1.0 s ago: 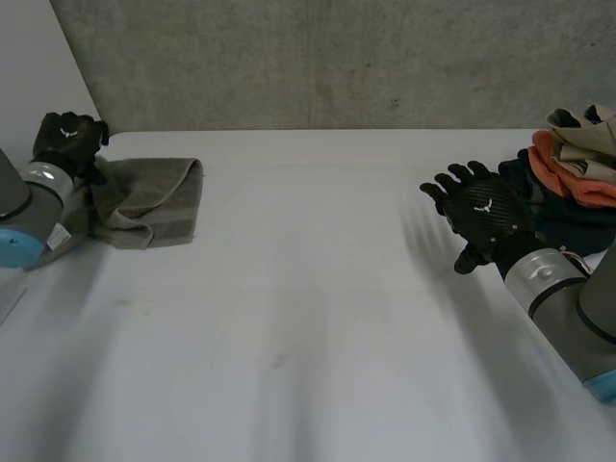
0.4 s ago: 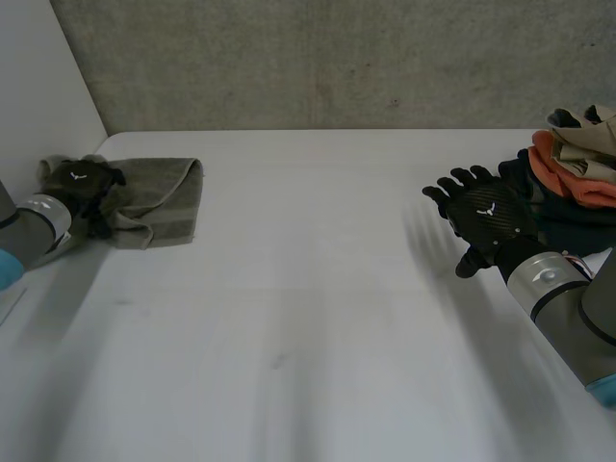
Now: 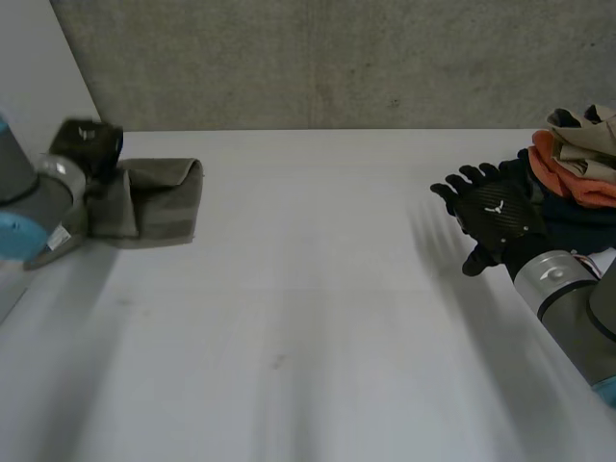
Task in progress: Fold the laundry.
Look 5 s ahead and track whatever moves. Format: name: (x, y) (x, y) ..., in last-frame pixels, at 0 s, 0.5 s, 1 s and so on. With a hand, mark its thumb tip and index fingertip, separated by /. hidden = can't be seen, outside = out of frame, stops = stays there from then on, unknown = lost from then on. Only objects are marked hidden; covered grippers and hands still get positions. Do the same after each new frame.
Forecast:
grey towel: (113, 204) (128, 215) (130, 217) (129, 216) (205, 237) (295, 268) (276, 275) (284, 276) (298, 268) (309, 261) (307, 258)
left robot hand: (107, 182)/(116, 162) (322, 216)/(331, 154) (169, 230)/(202, 169) (134, 235)/(160, 199) (240, 226)/(250, 205) (299, 238)/(319, 202) (147, 256)/(198, 197) (146, 253)/(165, 233) (146, 248)/(157, 226) (148, 238)/(151, 214) (140, 229)/(141, 204)
right robot hand: (468, 271)/(431, 188) (495, 252)/(470, 165) (483, 269)/(453, 184) (478, 278)/(444, 195) (497, 265)/(469, 185) (490, 276)/(464, 198) (422, 343)/(381, 260) (442, 307)/(418, 267) (469, 286)/(445, 228) (445, 320)/(420, 260) (453, 287)/(441, 263)

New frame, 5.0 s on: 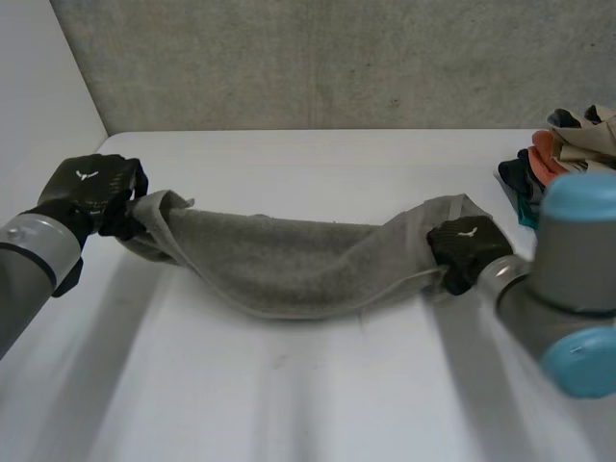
grey towel: (306, 257) (322, 266) (302, 233) (291, 236) (289, 247) (290, 247) (291, 247) (301, 256) (315, 262) (317, 264) (312, 268)
left robot hand: (140, 229)/(141, 204) (143, 229)/(147, 208) (137, 243)/(138, 224) (128, 270)/(144, 225) (126, 286)/(152, 233) (128, 289)/(156, 251) (143, 287)/(163, 266) (110, 314)/(129, 294) (131, 311)/(162, 277) (161, 296)/(188, 270) (128, 306)/(143, 289)
right robot hand: (450, 288)/(439, 264) (503, 267)/(474, 244) (472, 267)/(450, 243) (463, 290)/(442, 265) (468, 306)/(444, 281) (471, 307)/(447, 282) (475, 306)/(451, 281) (498, 327)/(467, 304) (512, 335)/(477, 310) (514, 330)/(479, 305) (527, 345)/(489, 320)

